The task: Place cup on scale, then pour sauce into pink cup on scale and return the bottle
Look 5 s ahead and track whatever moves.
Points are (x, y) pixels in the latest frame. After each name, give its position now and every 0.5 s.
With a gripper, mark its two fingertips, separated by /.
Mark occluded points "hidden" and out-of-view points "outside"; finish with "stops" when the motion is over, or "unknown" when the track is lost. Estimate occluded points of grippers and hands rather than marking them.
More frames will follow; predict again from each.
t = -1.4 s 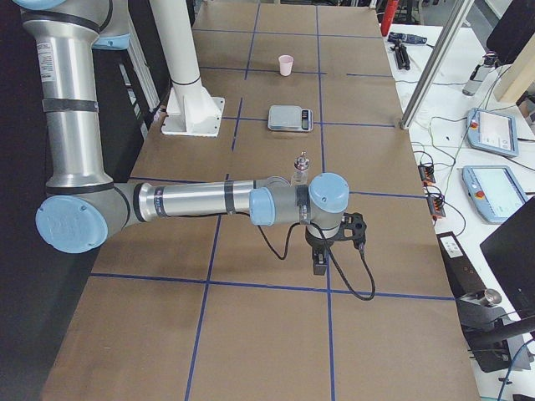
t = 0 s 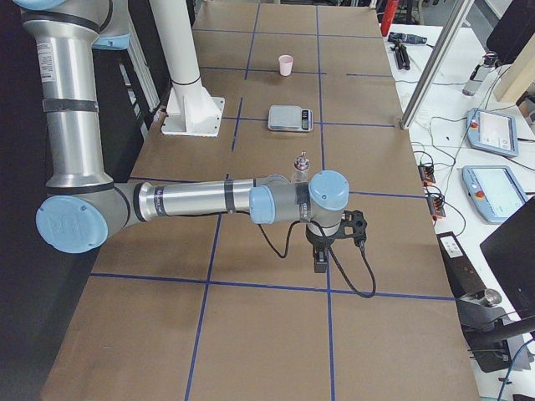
robot's left gripper: outside outside (302, 11)/(301, 15) (294, 31)/(297, 37) (286, 46)/(289, 52) (285, 50)/(288, 57) (286, 56)/(289, 62) (286, 59)/(288, 62) (285, 58)/(285, 58) (287, 58)/(287, 59) (288, 78)/(288, 78)
robot's right gripper: (316, 239)/(318, 268) (318, 235)/(320, 263) (318, 234)/(320, 262) (319, 232)/(321, 261) (320, 232)/(321, 260) (320, 231)/(322, 259) (321, 230)/(322, 259) (321, 229)/(323, 258) (322, 226)/(324, 255) (322, 218)/(324, 246) (315, 195)/(314, 223)

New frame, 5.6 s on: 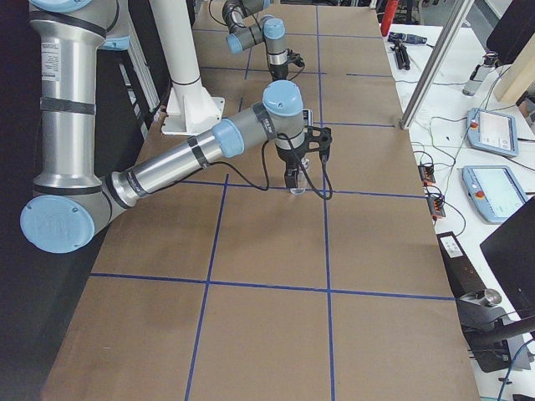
robot's left gripper: (284, 99)/(284, 100) (284, 101)/(285, 102) (283, 100)/(286, 103) (285, 89)/(293, 96) (294, 66)/(300, 72) (293, 50)/(297, 56) (291, 42)/(293, 49) (292, 26)/(290, 35) (297, 16)/(293, 26) stops
robot's right gripper: (299, 163)/(296, 189) (286, 139)/(281, 163) (275, 128)/(269, 151) (266, 124)/(260, 145) (261, 138)/(256, 156) (268, 160)/(266, 179) (274, 164)/(273, 182) (279, 166)/(278, 183) (280, 169)/(282, 186) (285, 172)/(287, 189) (292, 172)/(294, 188)

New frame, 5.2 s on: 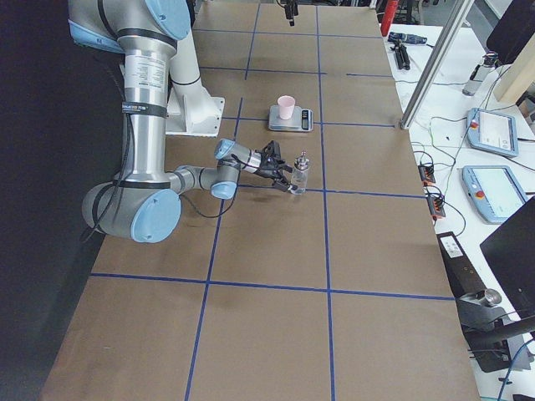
clear glass sauce bottle with metal spout: (299, 175) (303, 170) (306, 166) (309, 157) (311, 133) (311, 116) (306, 110) (301, 103) (297, 101) (293, 109) (295, 110)
robot's left gripper: (297, 15)/(294, 25) (297, 15)/(294, 25) (297, 15)/(294, 25) (297, 15)/(294, 25) (297, 15)/(293, 24) (297, 13)/(293, 22) outside/(302, 5) outside outside stops
robot's right gripper: (294, 172)/(297, 188) (301, 171)/(303, 187) (308, 170)/(310, 183) (316, 152)/(320, 163) (317, 128)/(321, 138) (319, 117)/(323, 124) (315, 108)/(320, 110) (308, 104)/(313, 101) (301, 106)/(305, 99) (299, 111)/(302, 101) (302, 113)/(305, 101)

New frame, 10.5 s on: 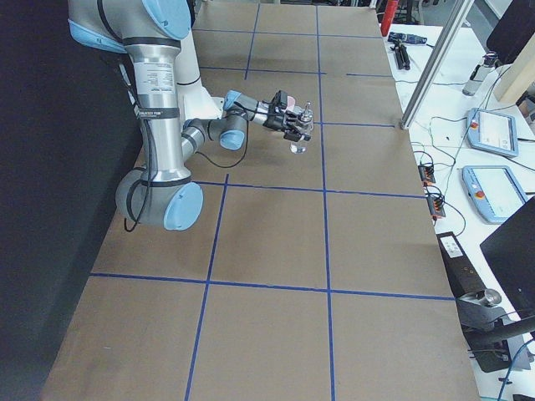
clear glass sauce bottle with metal spout: (302, 130) (305, 151) (305, 168) (305, 172) (304, 174) (303, 174) stops
robot's right gripper: (309, 128)/(310, 139) (313, 149)/(312, 160) (314, 166)/(313, 178) (313, 171)/(312, 183) (313, 171)/(312, 183) (311, 170)/(310, 182) (310, 170)/(309, 182) (308, 167)/(307, 182) (305, 165)/(304, 181) (289, 169)/(289, 185) (279, 158)/(280, 175)

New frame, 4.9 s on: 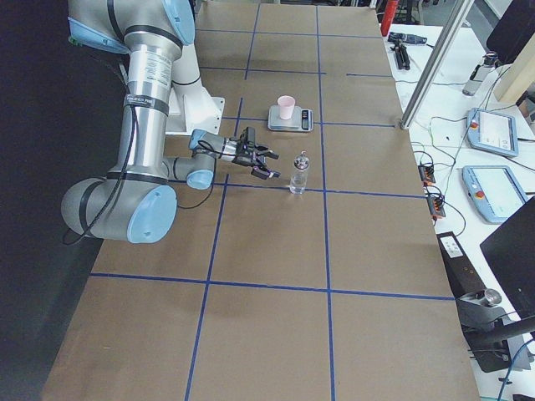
robot's right gripper: (280, 159)/(281, 176) (276, 150)/(277, 165) (282, 152)/(284, 168) (287, 166)/(291, 184) (289, 198)/(298, 221) (286, 226)/(296, 253) (287, 245)/(295, 273) (291, 248)/(296, 277) (292, 255)/(295, 285) (297, 261)/(299, 291) (298, 261)/(300, 292)

